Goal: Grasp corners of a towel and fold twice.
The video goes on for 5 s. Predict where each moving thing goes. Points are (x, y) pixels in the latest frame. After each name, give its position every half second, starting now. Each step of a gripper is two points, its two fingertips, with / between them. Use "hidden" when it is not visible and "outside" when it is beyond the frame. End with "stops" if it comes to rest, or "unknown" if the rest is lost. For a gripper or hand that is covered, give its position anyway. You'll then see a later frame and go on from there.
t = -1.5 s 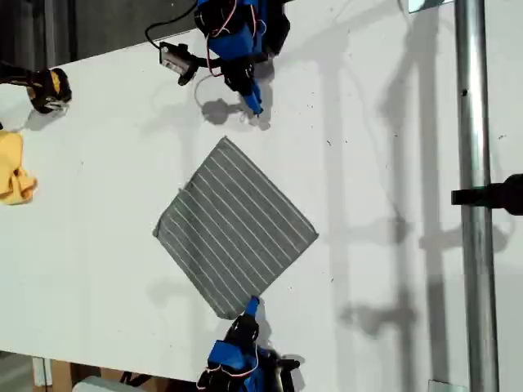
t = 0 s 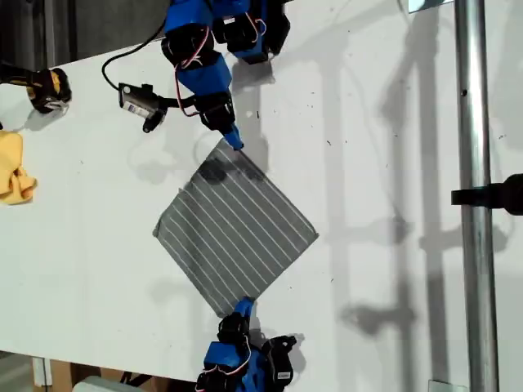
grey striped towel: (232, 229) (232, 229) (232, 229) (232, 229) (232, 229) (232, 228) (231, 223) (230, 217) stops
robot's right gripper: (238, 146)/(238, 146) (249, 183)/(249, 183) (261, 198)/(261, 198) (286, 223)/(286, 223) (307, 233)/(307, 233) (311, 222)/(311, 222) (300, 195)/(300, 195) (292, 186)/(292, 186) (272, 192)/(271, 193) (272, 191)/(247, 205) (283, 193)/(261, 206)

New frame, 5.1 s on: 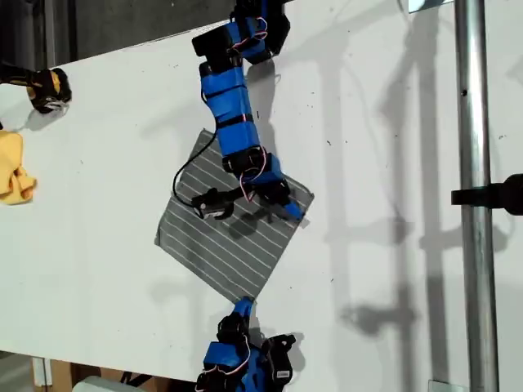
robot's left gripper: (254, 300)/(253, 299) (254, 300)/(253, 299) (254, 300)/(253, 299) (254, 300)/(252, 299) (253, 299)/(252, 299) (239, 305)/(238, 305) (226, 306)/(226, 306) (227, 308)/(207, 296) (232, 307)/(212, 293) (243, 313)/(225, 302) (247, 309)/(231, 299)
robot's right gripper: (287, 193)/(265, 206) (292, 185)/(273, 197) (292, 185)/(277, 194) (288, 182)/(282, 185) (286, 180)/(285, 180) (286, 183)/(286, 183) (290, 185)/(289, 185) stops

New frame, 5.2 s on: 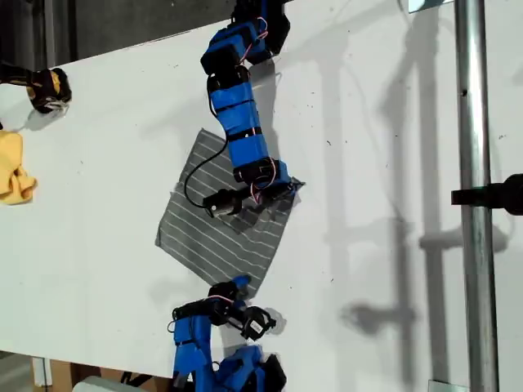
grey striped towel: (228, 216) (228, 216) (227, 216) (223, 212) (217, 206) (209, 199) (195, 194) (190, 192) (191, 194) (195, 198) (195, 198)
robot's left gripper: (247, 308)/(233, 300) (245, 304)/(244, 303) (236, 299)/(236, 299) (227, 287)/(226, 286) (204, 272)/(203, 272) (175, 255)/(174, 254) (157, 244)/(156, 244) (148, 242)/(148, 242) (173, 249)/(173, 249) (183, 253)/(182, 252) (183, 253)/(182, 252)
robot's right gripper: (291, 184)/(291, 184) (291, 184)/(291, 184) (287, 190)/(287, 190) (283, 190)/(283, 190) (244, 175)/(244, 175) (208, 160)/(208, 160) (182, 144)/(182, 144) (171, 133)/(171, 133) (201, 138)/(201, 138) (218, 143)/(218, 143) (224, 139)/(223, 139)

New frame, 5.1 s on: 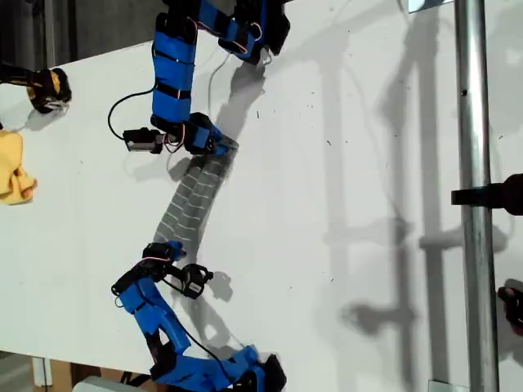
grey striped towel: (195, 198) (195, 197) (195, 197) (195, 197) (195, 197) (195, 197) (195, 197) (196, 198) (196, 201) (200, 196) (215, 164)
robot's left gripper: (183, 254)/(180, 253) (168, 265)/(149, 260) (176, 281)/(160, 279) (216, 286)/(216, 286) (234, 290)/(233, 290) (236, 291)/(236, 291) (238, 293)/(237, 292) stops
robot's right gripper: (224, 137)/(220, 138) (204, 126)/(183, 128) (212, 99)/(190, 98) (240, 97)/(222, 96) (244, 104)/(224, 101) (233, 125)/(214, 117) (225, 137)/(206, 128) (219, 134)/(201, 125) (223, 139)/(205, 132) (219, 148)/(218, 148) (222, 116)/(222, 116)

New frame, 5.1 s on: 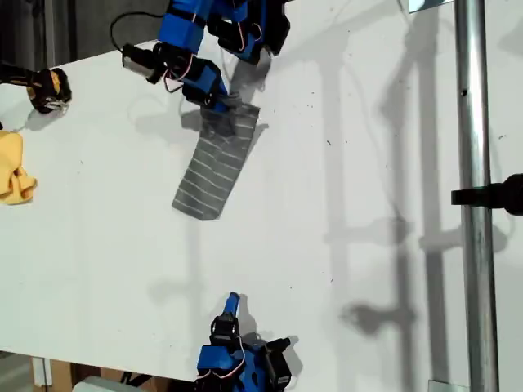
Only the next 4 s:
grey striped towel: (217, 158) (218, 161) (212, 172) (206, 177) stops
robot's left gripper: (240, 294)/(240, 294) (240, 293)/(239, 293) (240, 293)/(240, 293) (240, 293)/(240, 293) (240, 293)/(240, 293) (240, 291)/(239, 291) (246, 291)/(246, 291) (252, 300)/(251, 300) (252, 301)/(251, 301)
robot's right gripper: (224, 107)/(224, 107) (216, 120)/(215, 120) (193, 173)/(192, 173) (195, 189)/(194, 189) (175, 182)/(150, 178) (159, 148)/(156, 147) (230, 108)/(230, 108) (247, 105)/(242, 104) (250, 104)/(243, 104)

